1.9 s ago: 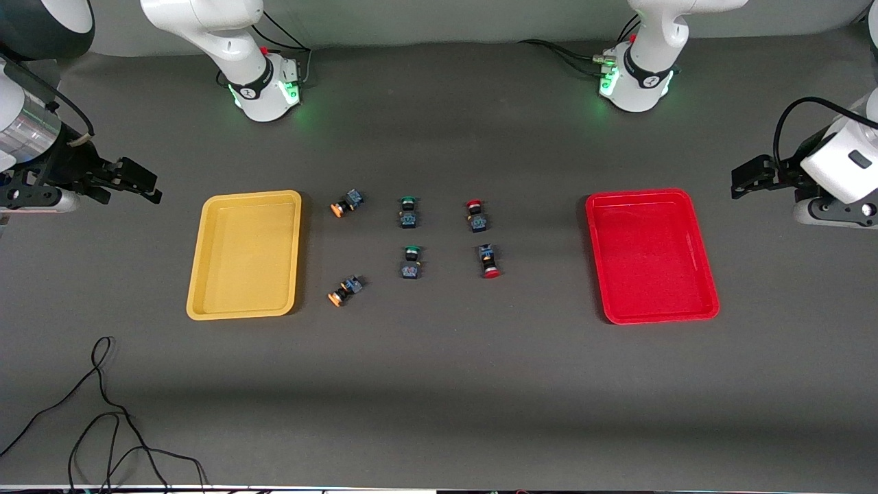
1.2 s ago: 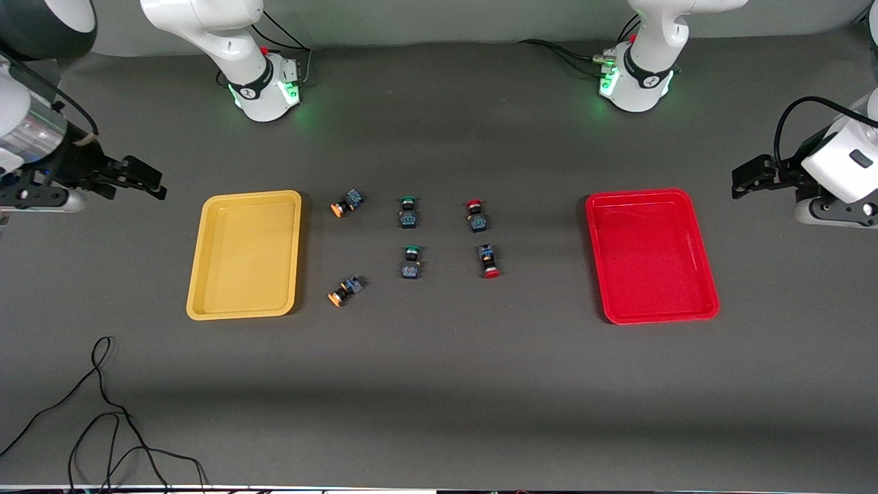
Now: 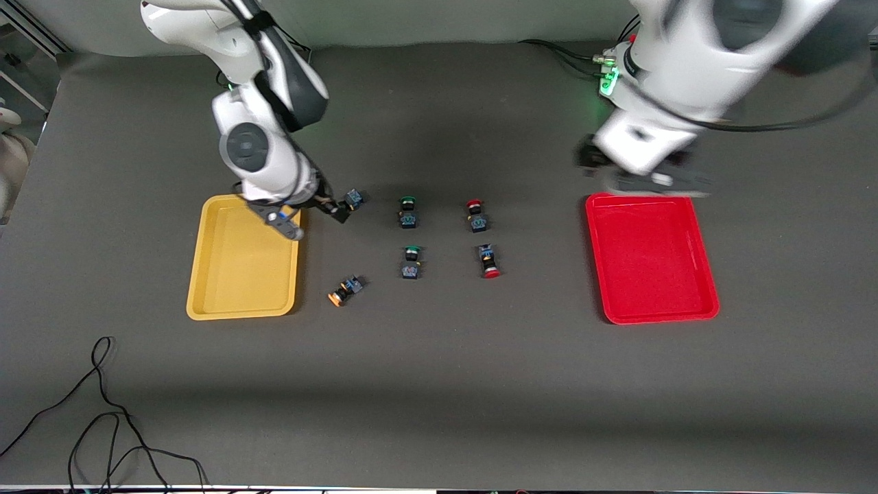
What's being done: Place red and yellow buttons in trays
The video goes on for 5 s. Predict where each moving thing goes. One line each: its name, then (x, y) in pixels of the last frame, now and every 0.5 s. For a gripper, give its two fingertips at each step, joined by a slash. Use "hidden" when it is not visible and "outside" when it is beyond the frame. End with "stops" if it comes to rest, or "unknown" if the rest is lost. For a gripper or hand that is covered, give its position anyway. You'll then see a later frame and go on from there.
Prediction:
yellow push button: (347, 203) (347, 203) (346, 204) (346, 206) (299, 205) (235, 217) (239, 226) stops
red push button: (476, 215) (476, 215) hidden hidden hidden hidden hidden (634, 251) (631, 255) (627, 259) hidden
robot's left gripper: (591, 173)/(645, 172) (474, 176)/(519, 172) (460, 201)/(497, 195) (464, 221)/(498, 214) (469, 224)/(489, 220) (482, 237)/(497, 232) (566, 238)/(584, 234) (628, 263)/(644, 261) (617, 268)/(639, 267) (632, 254)/(674, 251) (536, 251)/(577, 244)
robot's right gripper: (312, 193)/(340, 216) (331, 189)/(356, 211) (335, 191)/(357, 210) (343, 198)/(353, 207) (296, 200)/(307, 210) (234, 212)/(246, 220) (236, 224)/(248, 232) (229, 222)/(254, 240) (239, 248)/(268, 270) (318, 283)/(345, 308) (327, 289)/(353, 313)

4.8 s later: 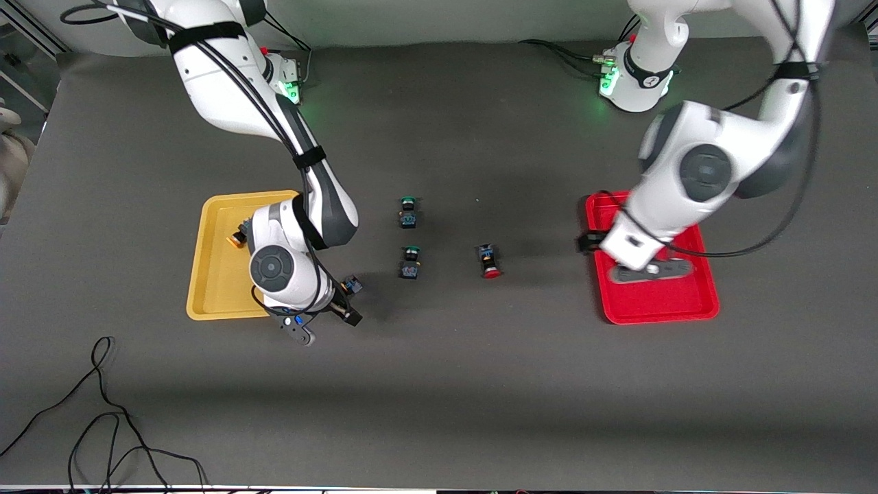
yellow push button: (346, 290) (344, 290) (343, 290) (343, 290) (343, 291) (318, 289) (286, 287) (260, 285) (248, 282) stops
red push button: (488, 261) hidden hidden hidden hidden hidden hidden (667, 260) stops
robot's left gripper: (591, 252)/(634, 247) (477, 251)/(517, 244) (467, 266)/(501, 258) (477, 267)/(491, 263) (499, 267)/(511, 262) (605, 255)/(619, 253) (671, 264)/(684, 264) (663, 265)/(681, 265) (707, 251)/(752, 250) (755, 204)/(809, 204) (738, 192)/(795, 196)
robot's right gripper: (326, 292)/(353, 316) (331, 280)/(356, 303) (340, 264)/(356, 278) (340, 268)/(352, 279) (330, 264)/(356, 286) (333, 273)/(350, 286) (316, 278)/(326, 286) (249, 276)/(259, 283) (240, 273)/(249, 279) (239, 270)/(259, 285) (208, 269)/(238, 286)

